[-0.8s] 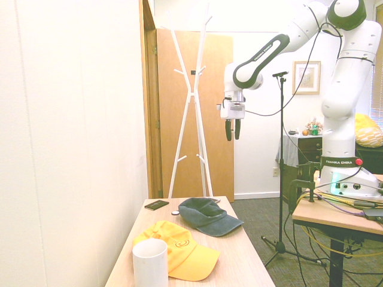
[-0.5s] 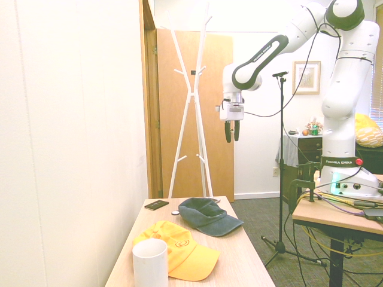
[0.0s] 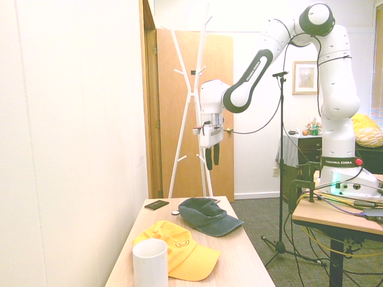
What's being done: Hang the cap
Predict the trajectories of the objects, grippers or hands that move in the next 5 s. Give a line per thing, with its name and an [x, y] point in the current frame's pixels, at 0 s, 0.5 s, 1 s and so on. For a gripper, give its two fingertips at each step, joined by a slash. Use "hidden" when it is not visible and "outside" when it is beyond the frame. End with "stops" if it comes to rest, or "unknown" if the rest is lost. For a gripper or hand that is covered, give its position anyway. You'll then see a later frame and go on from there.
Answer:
robot gripper: [210, 170]/[217, 165] [200, 195]/[206, 190] [194, 210]/[200, 205] [194, 210]/[199, 206] [194, 209]/[197, 205] [193, 206]/[195, 203] [192, 203]/[193, 201] [191, 201]/[193, 199] [190, 201]/[194, 196] [191, 205]/[196, 199] [192, 208]/[197, 202]

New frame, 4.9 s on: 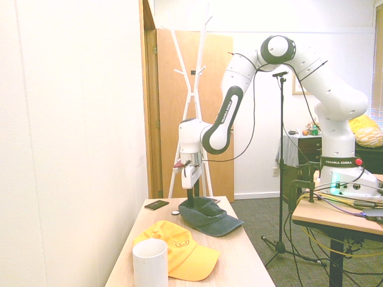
dark green baseball cap: [209, 217] [209, 217] [209, 217] [209, 217] [206, 214] [194, 190] [194, 127] [206, 79] [211, 71] [207, 85] [202, 93]
robot gripper: [191, 207]/[197, 202] [192, 208]/[197, 202] [192, 208]/[196, 203] [192, 206]/[194, 203] [191, 198]/[192, 197] [186, 164]/[188, 162] [193, 101]/[194, 99] [204, 53]/[206, 52] [212, 48]/[214, 47] [206, 64]/[208, 63] [204, 74]/[209, 72]

